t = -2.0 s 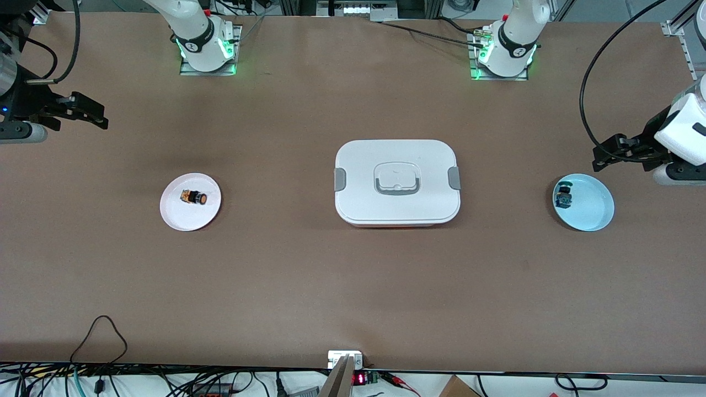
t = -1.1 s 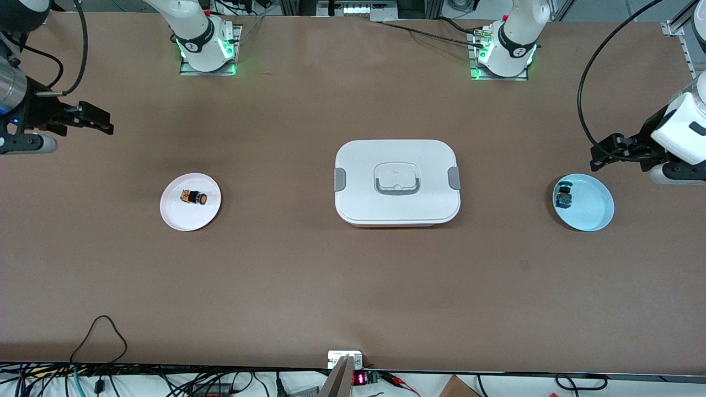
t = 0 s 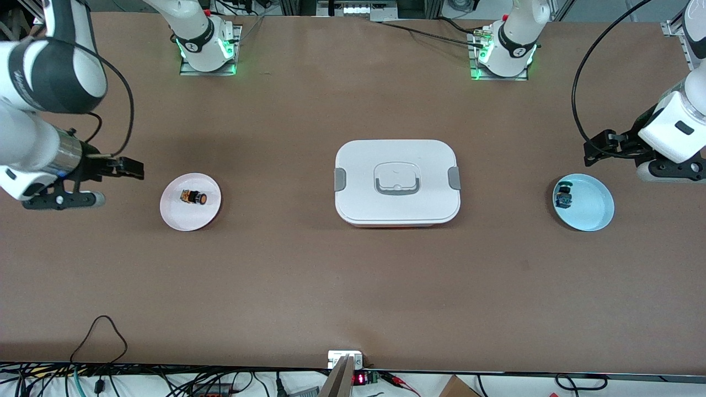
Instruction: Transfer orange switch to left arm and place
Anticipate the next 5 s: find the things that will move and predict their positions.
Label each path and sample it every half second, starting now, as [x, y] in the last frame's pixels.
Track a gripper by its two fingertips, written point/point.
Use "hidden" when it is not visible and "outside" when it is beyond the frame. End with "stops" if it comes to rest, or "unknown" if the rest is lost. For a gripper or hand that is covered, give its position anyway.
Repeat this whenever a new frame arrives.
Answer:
robot's left gripper: [587, 162]/[634, 163] [587, 160]/[633, 161] [588, 157]/[634, 158] [588, 156]/[634, 157] [589, 155]/[635, 156] [590, 155]/[636, 156] [589, 154]/[636, 155] [589, 153]/[635, 154] [588, 153]/[635, 154] [588, 151]/[634, 152] [587, 147]/[633, 148]
robot's right gripper: [103, 178]/[141, 176] [131, 194]/[165, 192] [153, 192]/[183, 190] [169, 196]/[198, 197] [174, 197]/[202, 201] [174, 195]/[201, 200] [177, 193]/[203, 198] [177, 193]/[204, 198] [180, 193]/[206, 199] [185, 194]/[204, 199] [189, 196]/[210, 198]

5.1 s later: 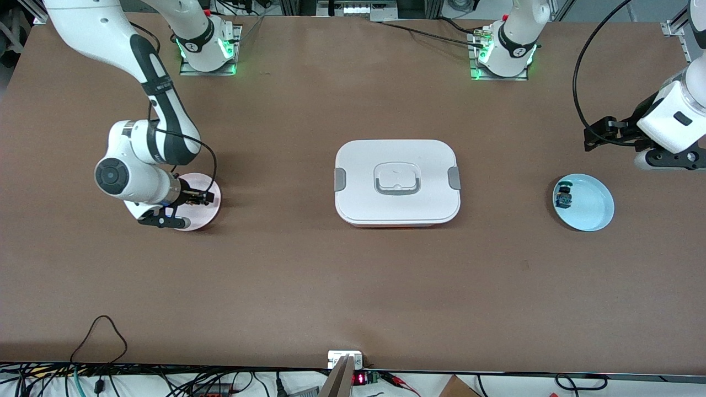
orange and black switch: [197, 197] [189, 196] [181, 195] [216, 183] [267, 166] [315, 156] [356, 152] [382, 147] [387, 147] stops
robot's left gripper: [587, 147]/[633, 148] [589, 147]/[635, 147] [590, 147]/[636, 147] [587, 141]/[632, 142] [545, 128]/[579, 134] [507, 122]/[517, 131] [462, 144]/[466, 150] [418, 149]/[423, 154] [392, 149]/[397, 152] [382, 147]/[387, 149] [381, 148]/[384, 150]
robot's right gripper: [188, 197]/[209, 199] [171, 202]/[195, 201] [164, 205]/[188, 192] [209, 197]/[225, 171] [269, 180]/[275, 146] [325, 175]/[324, 139] [376, 167]/[375, 130] [388, 168]/[389, 133] [395, 165]/[397, 129] stops

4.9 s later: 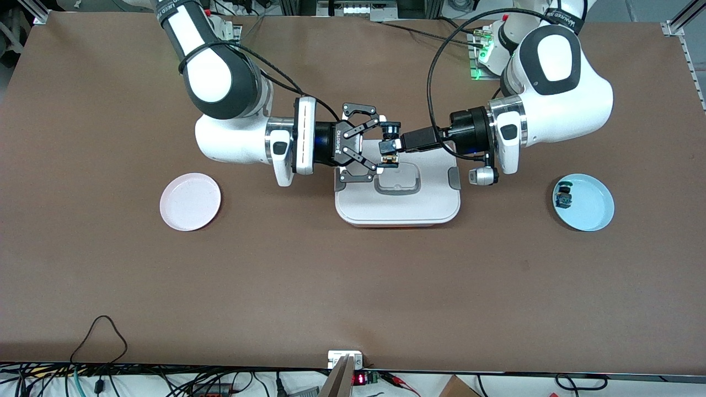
orange and black switch: [390, 144] [393, 147] [396, 149] [421, 156] [455, 164] hidden hidden hidden [592, 201] stops
robot's left gripper: [381, 148]/[384, 150] [382, 149]/[385, 150] [387, 152]/[392, 155] [408, 156]/[418, 161] [444, 163]/[457, 172] [509, 175]/[520, 187] [585, 187]/[590, 201] [597, 193]/[600, 207] [592, 194]/[594, 207] [586, 196]/[588, 209] [596, 192]/[601, 220]
robot's right gripper: [399, 162]/[400, 126] [395, 168]/[398, 119] [391, 172]/[394, 124] [353, 186]/[354, 139] [285, 204]/[287, 159] [249, 207]/[254, 165] [219, 204]/[232, 173] [200, 192]/[223, 178] [169, 172]/[201, 168] [118, 168]/[158, 166] [78, 163]/[117, 167]

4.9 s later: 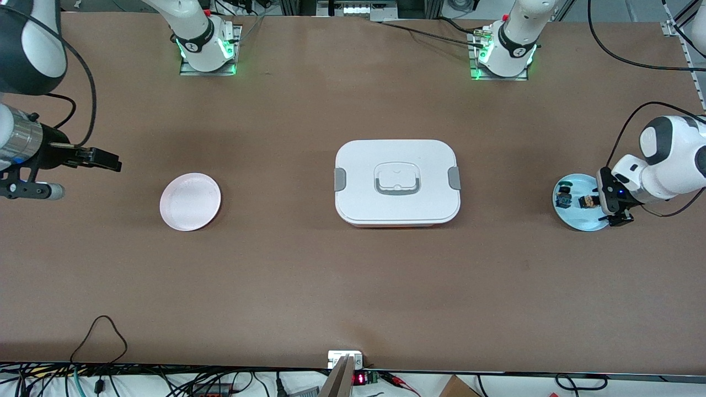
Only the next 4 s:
robot's left gripper: [595, 193]/[601, 219] [605, 183]/[613, 213] [613, 166]/[631, 197] [598, 149]/[624, 177] [576, 161]/[620, 166] [595, 171]/[641, 173] [594, 152]/[639, 155] [588, 147]/[632, 151] [586, 146]/[630, 150]
robot's right gripper: [79, 163]/[118, 167] [77, 160]/[115, 162] [77, 148]/[116, 150] [73, 147]/[112, 148] [72, 147]/[112, 148] [77, 148]/[117, 148] [63, 143]/[105, 144] [63, 139]/[104, 139] [63, 138]/[105, 138]

